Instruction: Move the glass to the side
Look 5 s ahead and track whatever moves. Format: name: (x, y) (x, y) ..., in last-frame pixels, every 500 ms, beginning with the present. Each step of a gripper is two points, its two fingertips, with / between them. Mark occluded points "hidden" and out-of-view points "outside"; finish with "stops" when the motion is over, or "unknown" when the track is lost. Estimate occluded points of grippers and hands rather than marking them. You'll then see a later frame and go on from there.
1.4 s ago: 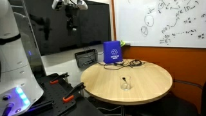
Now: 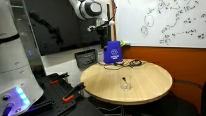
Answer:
clear drinking glass: (126, 83) (126, 83) (126, 83) (126, 83) (126, 83) (126, 82) (126, 81) (119, 78) (113, 75) stops
small black-tipped utensil: (126, 82) (126, 82) (126, 82) (126, 82) (126, 82) (127, 81) (128, 80) (120, 76) (113, 74) stops
gripper: (106, 51)/(103, 48) (117, 63)/(115, 60) (120, 67)/(117, 64) (120, 68)/(118, 65) (125, 75)/(122, 71) (127, 78)/(126, 76) (126, 78)/(126, 77) (117, 75)/(117, 74) (110, 72)/(110, 72) (109, 72)/(109, 71) (110, 70)/(108, 68)

